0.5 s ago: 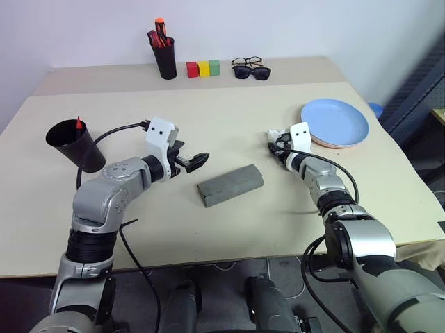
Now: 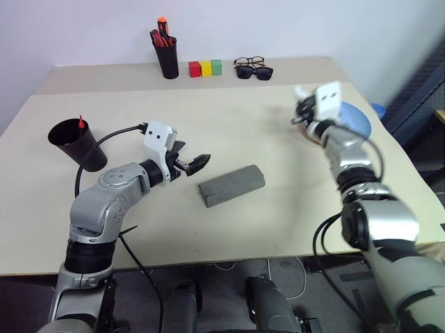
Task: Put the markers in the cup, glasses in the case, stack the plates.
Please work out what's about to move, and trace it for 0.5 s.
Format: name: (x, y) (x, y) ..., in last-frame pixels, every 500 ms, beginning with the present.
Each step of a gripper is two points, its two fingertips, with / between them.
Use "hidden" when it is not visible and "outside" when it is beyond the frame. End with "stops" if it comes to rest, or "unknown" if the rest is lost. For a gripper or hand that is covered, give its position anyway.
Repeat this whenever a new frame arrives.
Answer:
crumpled white tissue: (303, 96) (330, 125)
right gripper: (297, 106)/(300, 101) (322, 111)/(332, 101)

